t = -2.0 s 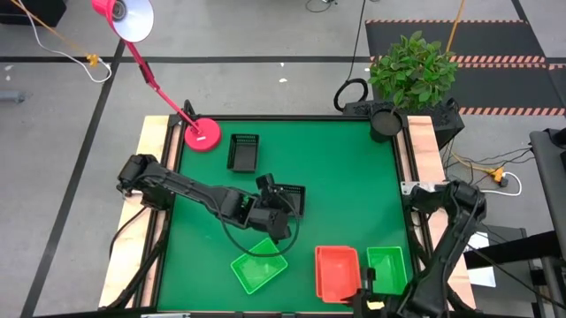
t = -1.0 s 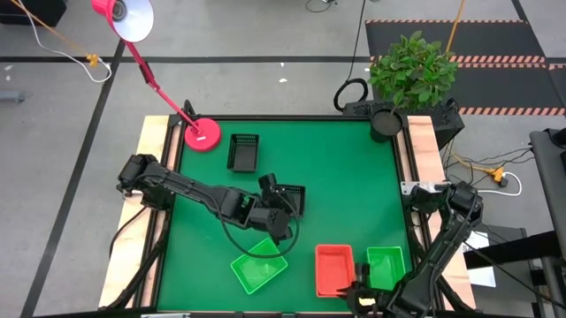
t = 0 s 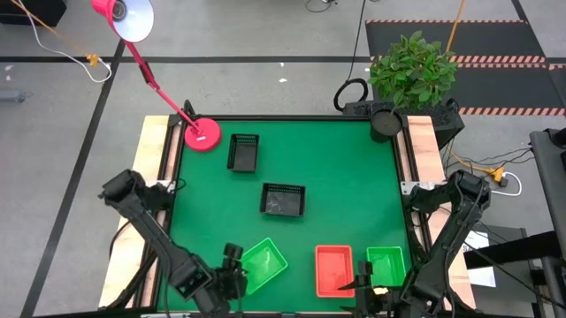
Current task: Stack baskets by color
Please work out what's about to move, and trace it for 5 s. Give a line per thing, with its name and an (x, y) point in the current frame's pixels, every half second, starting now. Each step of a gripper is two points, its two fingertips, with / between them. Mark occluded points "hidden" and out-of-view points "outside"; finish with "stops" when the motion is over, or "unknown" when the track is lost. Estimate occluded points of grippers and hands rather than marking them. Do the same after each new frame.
green plastic basket: (259, 266) (259, 266) (256, 260) (272, 259) (281, 247) (283, 243) (284, 243) (289, 243) (294, 244) (309, 251) (360, 283)
robot's left gripper: (247, 273)/(244, 284) (243, 274)/(240, 284) (243, 280)/(243, 280) (260, 284)/(259, 284) (273, 267)/(273, 267) (275, 263)/(275, 264) (275, 263)/(275, 263) (276, 263)/(276, 263) (276, 262)/(275, 263) (279, 266)/(278, 275) (272, 274)/(271, 285)
robot's right gripper: (339, 306)/(338, 290) (337, 303)/(336, 287) (326, 299)/(326, 283) (303, 274)/(306, 258) (289, 241)/(294, 227) (291, 220)/(295, 208) (294, 219)/(295, 215) (294, 221)/(295, 218) (293, 219)/(294, 215) (305, 222)/(305, 222) (352, 255)/(352, 254)

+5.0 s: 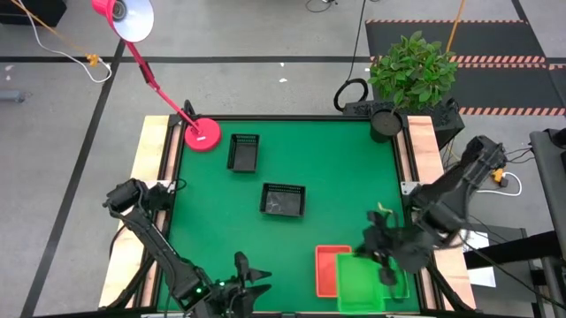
green plastic basket: (360, 283) (391, 302) (391, 292) (393, 282) (395, 274) (393, 271) stops
robot's left gripper: (272, 274)/(271, 285) (274, 274)/(274, 283) (279, 275)/(279, 284) (279, 275)/(279, 284) (279, 276)/(279, 285) (279, 276)/(279, 285) (279, 276)/(279, 285) (280, 265)/(280, 275) (267, 192)/(269, 200) (252, 169)/(254, 181) (248, 165)/(248, 176)
robot's right gripper: (352, 255)/(352, 254) (383, 277)/(383, 277) (385, 275)/(385, 274) (389, 257)/(389, 256) (388, 247)/(387, 246) (385, 246)/(385, 245) (385, 246)/(385, 245) (381, 245)/(380, 239) (370, 224)/(369, 217) (366, 223)/(365, 216) (365, 223)/(365, 216)

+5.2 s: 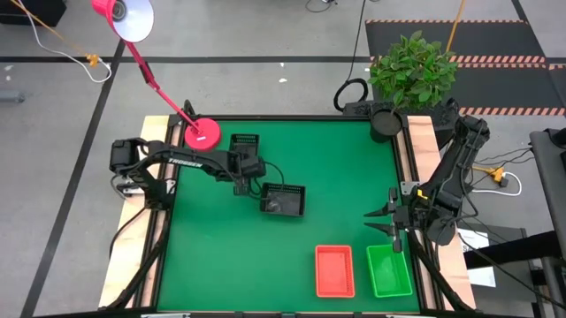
black plastic basket: (243, 153) (247, 151) (263, 169) (273, 191) (281, 191) (283, 195) stops
robot's left gripper: (247, 163)/(247, 173) (248, 171)/(248, 173) (254, 188)/(253, 188) (253, 206)/(253, 206) (260, 199)/(259, 199) (263, 202)/(263, 202) (261, 204)/(261, 204) (269, 201)/(259, 203) (262, 188)/(255, 198) (252, 191)/(252, 196) (242, 195)/(242, 196)
robot's right gripper: (365, 223)/(365, 216) (365, 223)/(365, 216) (364, 222)/(364, 215) (357, 213)/(357, 206) (355, 219)/(355, 212) (354, 214)/(355, 207) (354, 216)/(355, 209) (354, 216)/(355, 209) (354, 213)/(354, 206) (348, 208)/(348, 207) (348, 205)/(348, 205)

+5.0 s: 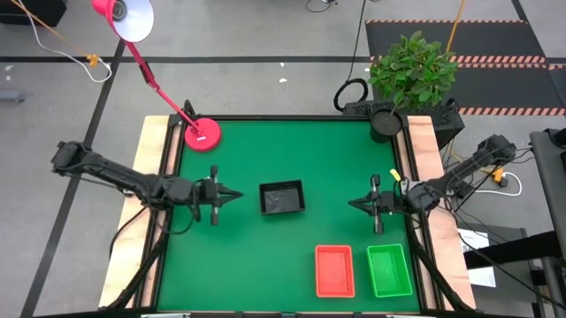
robot's left gripper: (242, 195)/(242, 196) (234, 198)/(234, 198) (232, 198)/(232, 199) (232, 195)/(232, 195) (232, 194)/(232, 194) (232, 194)/(232, 195) (230, 193)/(230, 193) (221, 192)/(221, 192) (220, 191)/(220, 191) (222, 185)/(222, 185) (222, 183)/(222, 184)
robot's right gripper: (348, 205)/(348, 205) (351, 206)/(351, 206) (358, 199)/(358, 199) (359, 200)/(359, 200) (355, 194)/(355, 194) stops

